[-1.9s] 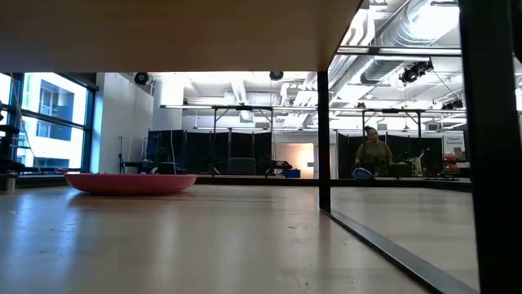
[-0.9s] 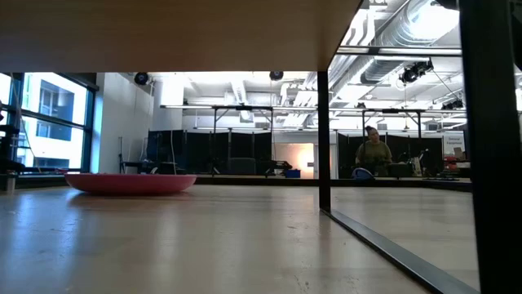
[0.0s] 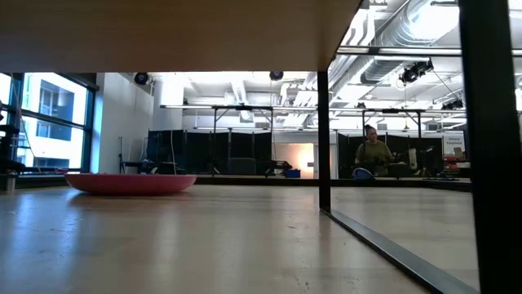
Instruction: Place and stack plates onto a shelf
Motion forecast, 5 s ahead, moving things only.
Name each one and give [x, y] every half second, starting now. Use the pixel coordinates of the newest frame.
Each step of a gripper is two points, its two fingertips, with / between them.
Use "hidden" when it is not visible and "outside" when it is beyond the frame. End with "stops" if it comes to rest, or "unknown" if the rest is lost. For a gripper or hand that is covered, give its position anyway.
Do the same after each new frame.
pink plate: [130, 183] [130, 183] [130, 183] [130, 183] [130, 183] [130, 183] [137, 183] [167, 164] hidden hidden hidden
left gripper: outside outside outside outside [117, 163]/[130, 160] [105, 177]/[120, 175] [112, 181]/[117, 180] [141, 152]/[144, 149] outside outside outside

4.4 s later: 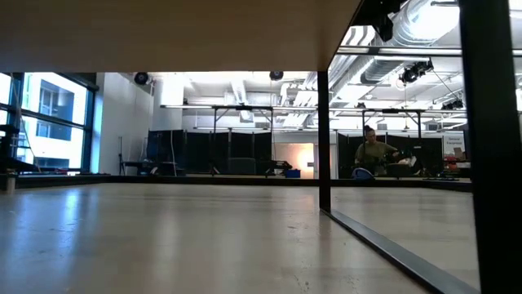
right gripper: outside outside outside outside outside outside outside outside outside [396, 8]/[395, 11] [407, 40]/[405, 45]

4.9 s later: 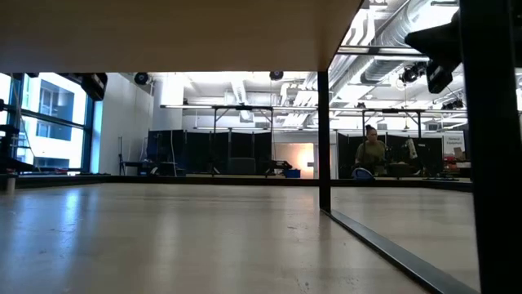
right gripper: [406, 36]/[405, 41] [411, 56]/[409, 60] [414, 68]/[412, 71] stops

